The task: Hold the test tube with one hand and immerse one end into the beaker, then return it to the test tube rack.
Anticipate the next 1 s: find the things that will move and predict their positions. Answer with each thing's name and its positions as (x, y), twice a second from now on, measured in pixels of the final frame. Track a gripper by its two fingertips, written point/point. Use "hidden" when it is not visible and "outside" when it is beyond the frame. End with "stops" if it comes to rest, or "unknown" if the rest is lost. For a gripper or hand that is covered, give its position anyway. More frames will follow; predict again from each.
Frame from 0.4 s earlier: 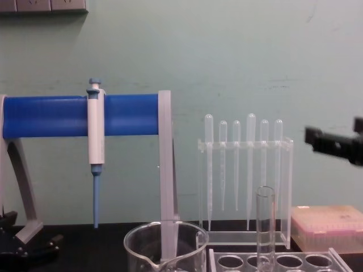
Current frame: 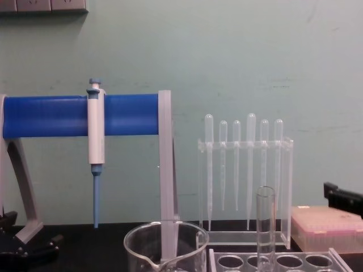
robot's right gripper: (328, 192)/outside (320, 213)/outside (322, 210)/outside

